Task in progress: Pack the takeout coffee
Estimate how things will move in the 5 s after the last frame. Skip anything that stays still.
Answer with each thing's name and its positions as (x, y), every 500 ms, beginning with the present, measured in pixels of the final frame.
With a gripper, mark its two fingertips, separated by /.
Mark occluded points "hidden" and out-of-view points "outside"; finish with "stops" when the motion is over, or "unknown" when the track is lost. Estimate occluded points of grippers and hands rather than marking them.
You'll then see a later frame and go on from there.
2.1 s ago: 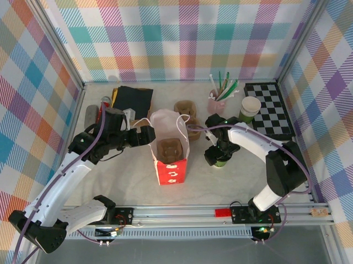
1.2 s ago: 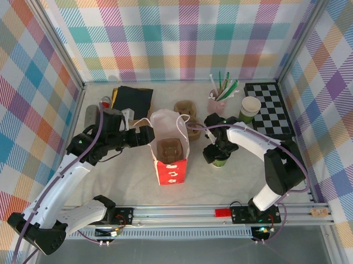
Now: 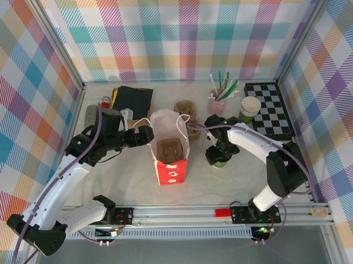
green coffee cup: (220, 160) (221, 150) (227, 144) hidden hidden hidden hidden (191, 130) (172, 130) (164, 136) (162, 140)
robot's left gripper: (133, 137)/(151, 133) (130, 130)/(150, 127) (140, 104)/(159, 108) (152, 106)/(163, 112) (157, 111)/(160, 112) (151, 116)/(153, 116) (145, 121)/(150, 121) (141, 119)/(147, 120) (138, 121)/(145, 122) stops
robot's right gripper: (214, 162)/(229, 155) (214, 151)/(231, 144) (220, 148)/(238, 141) (221, 146)/(238, 139) (219, 147)/(237, 139) (218, 144)/(235, 136) (211, 141)/(228, 131) (189, 136)/(205, 123) (171, 138)/(187, 122) (165, 144)/(180, 127) (163, 147)/(178, 131)

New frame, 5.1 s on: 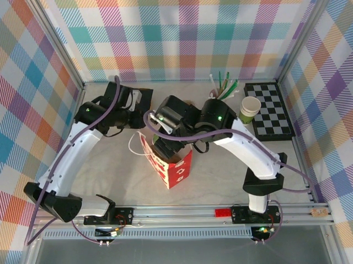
robot's left gripper: (137, 119)/(144, 120) (136, 115)/(145, 116) (138, 120)/(145, 121) (142, 123)/(143, 123) (143, 123)/(143, 123) (143, 125)/(143, 125) stops
robot's right gripper: (162, 147)/(177, 130) (163, 144)/(178, 128) (165, 148)/(180, 133) (164, 152)/(179, 137) (165, 156)/(180, 141) (166, 154)/(181, 140) (164, 155)/(179, 142) (167, 155)/(183, 143) (168, 160)/(183, 147) (168, 162)/(184, 151) (169, 163)/(184, 152)

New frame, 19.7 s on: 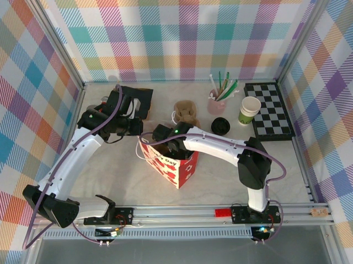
robot's right gripper: (173, 167)/(187, 158) (173, 167)/(188, 158) (173, 165)/(188, 157) (173, 163)/(188, 155) (173, 163)/(189, 154) (173, 163)/(188, 154) (173, 162)/(188, 153) stops

